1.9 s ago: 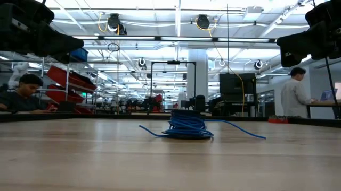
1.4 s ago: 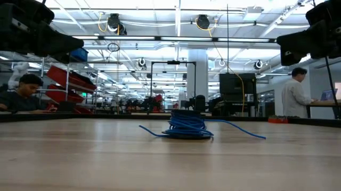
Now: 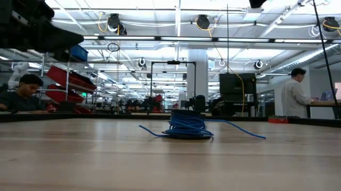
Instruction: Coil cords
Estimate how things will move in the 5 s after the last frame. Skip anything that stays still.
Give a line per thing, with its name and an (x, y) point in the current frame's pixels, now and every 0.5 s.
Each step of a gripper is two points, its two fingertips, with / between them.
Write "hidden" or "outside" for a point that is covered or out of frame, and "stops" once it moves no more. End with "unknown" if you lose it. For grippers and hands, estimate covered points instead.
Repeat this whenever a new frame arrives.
black cord spool: (188, 125) (188, 125) (188, 125) (188, 125) (188, 125) (188, 125) (188, 125) (186, 124) (182, 118) (175, 110) (177, 91)
blue cord: (190, 126) (190, 126) (190, 126) (190, 126) (190, 126) (190, 126) (190, 126) (189, 125) (185, 120) (178, 112) (180, 97)
left gripper: (83, 37)/(83, 40) outside outside outside (113, 12)/(117, 20) (116, 24)/(115, 32) (115, 27)/(114, 35) (116, 29)/(115, 37) (119, 30)/(118, 38) (122, 32)/(120, 40) (125, 31)/(123, 39)
right gripper: outside (227, 9)/(228, 14) (236, 14)/(237, 20) (235, 33)/(235, 40) (209, 67)/(215, 76) (199, 84)/(211, 100) (197, 96)/(208, 115) (196, 104)/(204, 118) (194, 100)/(199, 109) (191, 92)/(195, 98) (192, 70)/(196, 77)

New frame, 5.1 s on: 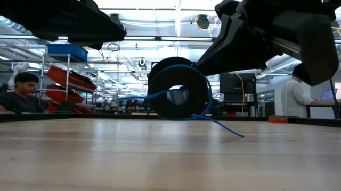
black cord spool: (177, 89) (174, 78) (167, 69) (164, 66) (161, 61) (159, 59) (155, 50) (148, 23) (146, 5) (149, 1) hidden
blue cord: (180, 94) (176, 85) (170, 78) (167, 75) (164, 71) (162, 69) (154, 63) (134, 48) (127, 37) (133, 27) (137, 21)
left gripper: (125, 31)/(123, 39) (132, 34)/(130, 41) (139, 31)/(143, 41) (140, 41)/(144, 50) (139, 45)/(141, 54) (138, 43)/(140, 52) (135, 41)/(137, 50) outside outside outside outside
right gripper: (192, 67)/(196, 74) (193, 56)/(196, 64) (190, 47)/(193, 57) (188, 44)/(192, 54) (185, 39)/(189, 49) (183, 37)/(187, 47) (185, 37)/(189, 49) (191, 40)/(194, 54) (181, 38)/(187, 54) (157, 18)/(168, 34) (140, 14)/(154, 28)

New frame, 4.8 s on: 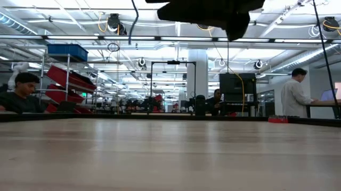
blue cord: (135, 19) (139, 22) (135, 24) (130, 20) (130, 13) (127, 10) (122, 9) (117, 7) hidden hidden (122, 29)
right gripper: (146, 1)/(159, 15) (132, 29)/(149, 41) (122, 19)/(139, 31) (128, 15)/(139, 27) (119, 24)/(132, 36) outside outside outside outside outside (185, 33)/(190, 40)

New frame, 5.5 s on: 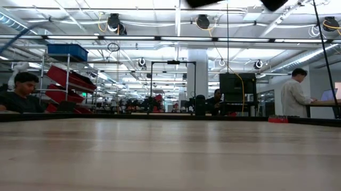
blue cord: (21, 33) (51, 63) (80, 93) (83, 93) (83, 95) (91, 91) (85, 86) (73, 78) (92, 80) (118, 104) (144, 128)

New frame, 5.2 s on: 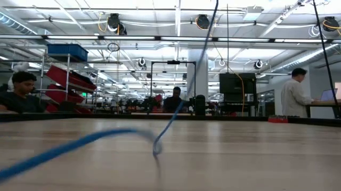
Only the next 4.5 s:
blue cord: (155, 138) (170, 136) (185, 135) (190, 134) (191, 134) (192, 134) (194, 134) (194, 134) (195, 133) (199, 132)

